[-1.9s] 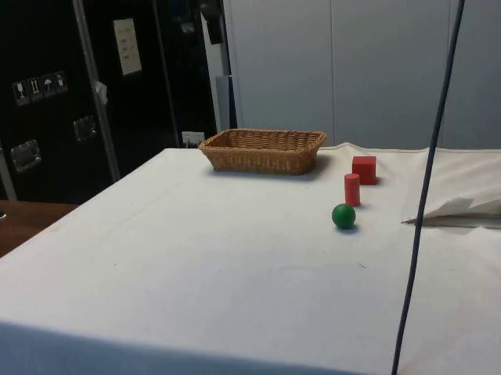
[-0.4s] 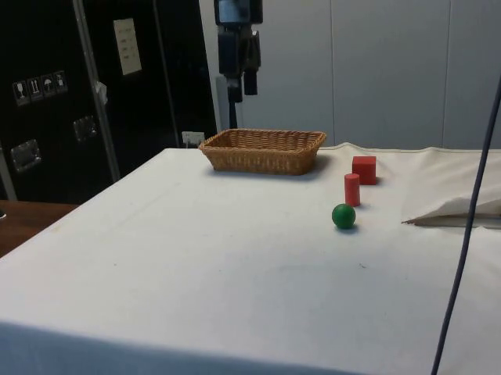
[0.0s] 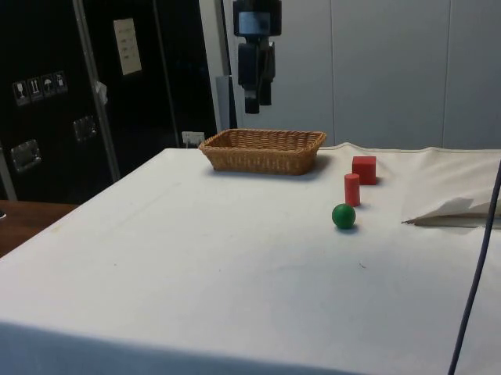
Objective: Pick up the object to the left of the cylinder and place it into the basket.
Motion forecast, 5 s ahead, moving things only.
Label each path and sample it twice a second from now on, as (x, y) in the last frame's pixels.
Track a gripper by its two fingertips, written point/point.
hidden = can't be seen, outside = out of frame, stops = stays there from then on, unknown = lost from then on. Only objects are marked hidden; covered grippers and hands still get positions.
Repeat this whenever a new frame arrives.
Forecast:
green ball: (344, 216) (344, 216) (344, 216) (344, 216) (344, 216) (344, 216) (344, 216) (343, 216) (342, 215) (317, 192) (293, 173)
robot gripper: (252, 112)/(265, 104) (274, 126)/(283, 115) (298, 146)/(304, 132) (321, 170)/(323, 152) (335, 198)/(337, 179) (341, 216)/(343, 196) (343, 225)/(347, 206) (344, 228)/(346, 211) (342, 227)/(344, 214) (315, 204)/(319, 192) (290, 184)/(296, 173)

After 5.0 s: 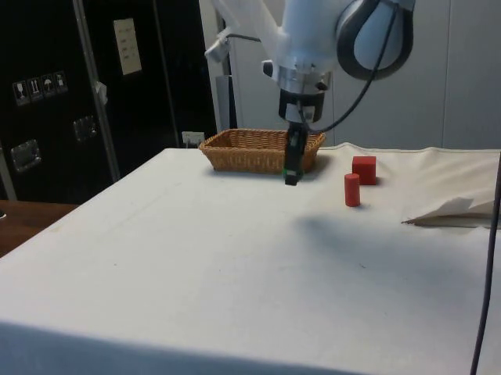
green ball: (293, 173) (275, 158) (257, 143) (253, 134) (257, 128) (261, 124) (259, 123) (262, 127) (265, 133) (267, 140) (292, 145)
robot gripper: (290, 184)/(296, 173) (272, 168)/(278, 158) (254, 153)/(260, 144) (249, 145)/(256, 135) (253, 138)/(260, 130) (257, 134)/(264, 126) (255, 133)/(263, 125) (257, 135)/(265, 128) (260, 142)/(269, 133) (256, 148)/(266, 137) (251, 145)/(270, 126)

